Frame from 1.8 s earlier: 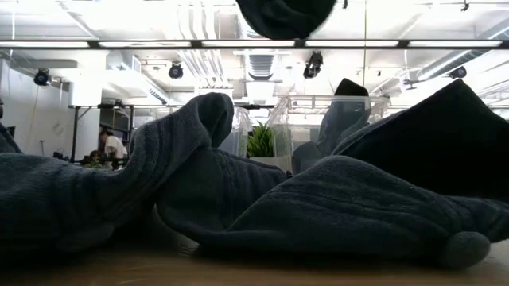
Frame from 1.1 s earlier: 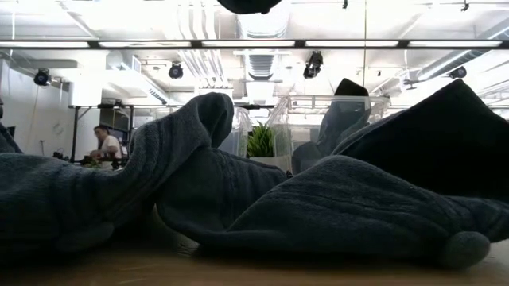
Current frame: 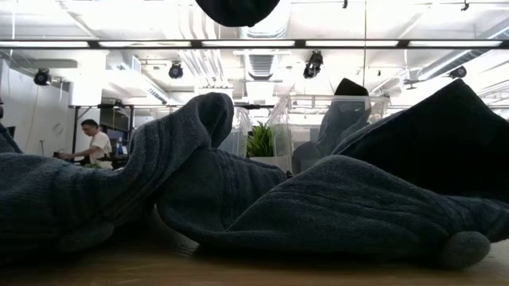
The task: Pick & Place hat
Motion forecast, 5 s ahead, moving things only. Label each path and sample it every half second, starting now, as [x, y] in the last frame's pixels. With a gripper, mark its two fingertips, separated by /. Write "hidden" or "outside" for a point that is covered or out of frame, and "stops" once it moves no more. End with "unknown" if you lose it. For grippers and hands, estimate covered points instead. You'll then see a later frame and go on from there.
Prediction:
dark blue bucket hat: [237, 0] [206, 5] [208, 34] [207, 69] [202, 103] [200, 133] [204, 145] [208, 157] stops
robot's left gripper: outside outside [177, 13]/[177, 13] [185, 61]/[185, 60] [193, 85]/[193, 85] [182, 101]/[182, 101] [186, 116]/[189, 115] [194, 104]/[204, 98] [190, 62]/[199, 52] [177, 29]/[184, 17] [174, 19]/[180, 6]
robot's right gripper: outside outside outside outside outside outside outside outside [306, 5]/[321, 17] [346, 18]/[370, 47] [351, 67]/[388, 96]

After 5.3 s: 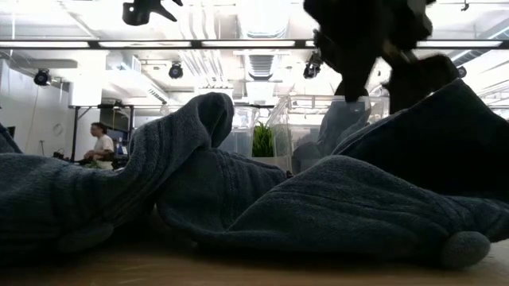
dark blue bucket hat: [354, 181] [354, 181] [362, 199] [356, 152] [328, 112] [286, 77] [243, 41] [231, 34] [225, 32] [227, 35] [207, 43]
dark blue bucket hat: [80, 187] [80, 187] [78, 192] [78, 191] [80, 191] [85, 192] [89, 193] stops
robot's left gripper: [175, 19]/[180, 7] [176, 21]/[182, 9] [176, 22]/[182, 9] [176, 22]/[182, 9] [176, 22]/[182, 9] [178, 6]/outside [188, 0]/outside [202, 12]/outside [216, 18]/[219, 9] [216, 21]/[216, 21] [193, 28]/[194, 28]
robot's right gripper: [350, 107]/[390, 135] [327, 138]/[372, 169] [346, 160]/[349, 162] [326, 115]/[327, 115] [319, 48]/[320, 48] outside [272, 17]/[272, 17] [263, 18]/[263, 18] [258, 12]/[258, 12] [254, 7]/[257, 10] [255, 3]/[273, 22]

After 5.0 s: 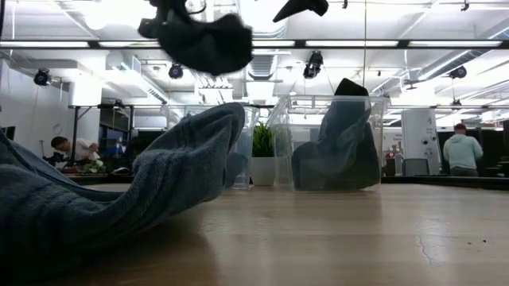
dark blue bucket hat: [207, 43] [213, 83] [209, 120] [207, 137] [202, 142] [202, 141] stops
robot's left gripper: [193, 28]/[194, 28] [198, 57]/[198, 56] [202, 93]/[203, 93] [206, 113]/[206, 113] [205, 119]/[206, 119] [203, 119]/[210, 116] [200, 91]/[208, 86] [194, 52]/[201, 43] [184, 36]/[191, 27] [181, 36]/[187, 27] [179, 36]/[186, 27]
robot's right gripper: [255, 3]/[273, 22] [258, 6]/[278, 26] [257, 3]/[277, 24] [257, 3]/[277, 24] [257, 3]/[277, 24] [257, 3]/[277, 24] [256, 7]/[276, 29] [259, 17]/[279, 44] [258, 18]/[282, 49] [241, 20]/[269, 59] [233, 28]/[264, 76]

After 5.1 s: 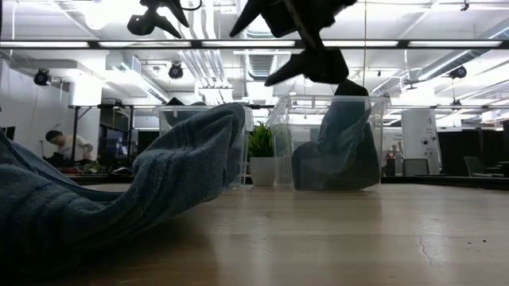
dark blue bucket hat: [89, 193] [89, 193] [89, 193] [89, 193] [96, 184] [104, 174] [133, 144] [175, 103] [217, 62] [219, 40] [216, 35]
robot's left gripper: [179, 36]/[186, 27] [179, 36]/[186, 27] [179, 36]/[186, 27] [179, 36]/[185, 27] [179, 36]/[185, 27] [179, 36]/[185, 27] [181, 32]/[187, 23] [182, 20]/[187, 7] [182, 18]/[186, 5] [182, 22]/[187, 10] [190, 19]/[193, 12]
robot's right gripper: [232, 36]/[263, 82] [212, 60]/[244, 111] [134, 97]/[185, 151] [171, 116]/[220, 154] [163, 155]/[206, 184] [172, 150]/[174, 151] [182, 76]/[182, 77] [212, 36]/[212, 37] [252, 31]/[252, 31] [254, 21]/[254, 22] [251, 14]/[251, 14]

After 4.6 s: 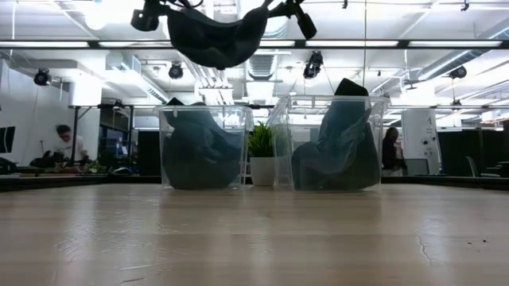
dark blue bucket hat: [202, 137] [202, 137] [202, 137] [202, 137] [202, 138] [202, 144] [201, 147] stops
dark blue bucket hat: [217, 37] [216, 34] [221, 33] [215, 37] [215, 80] [209, 117] [205, 130] [202, 131] stops
robot's left gripper: [183, 21]/[188, 10] [192, 18]/[193, 15] [196, 12]/[196, 12] [191, 16]/[191, 15] [201, 51]/[202, 51] [200, 97]/[200, 97] [189, 118]/[189, 118] [188, 118]/[191, 117] [187, 102]/[194, 100] [185, 69]/[192, 64] [211, 17]/[211, 17]
robot's right gripper: [254, 20]/[254, 20] [251, 14]/[251, 14] [252, 12]/[257, 21] [277, 3]/[292, 24] outside/[310, 7] outside/[308, 11] outside/[307, 12] outside/[307, 12] outside/[307, 14] [298, 17]/[311, 32] [271, 13]/[271, 13]

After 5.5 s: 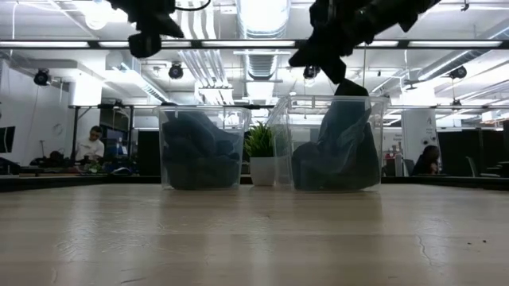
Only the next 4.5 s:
robot's left gripper: [182, 32]/[182, 32] [175, 17]/[175, 17] [157, 15]/[157, 15] [145, 8]/[145, 8] outside [137, 32]/[137, 32] [143, 71]/[143, 71] [131, 51]/[131, 51] [126, 65]/[126, 65] [125, 78]/[125, 78]
robot's right gripper: [290, 62]/[290, 62] [303, 65]/[303, 65] [344, 50]/[344, 50] [379, 43]/[379, 43] [397, 44]/[397, 44] [398, 52]/[398, 52] [398, 49]/[398, 49] [415, 44]/[415, 44] [408, 67]/[408, 67] [406, 74]/[406, 74]

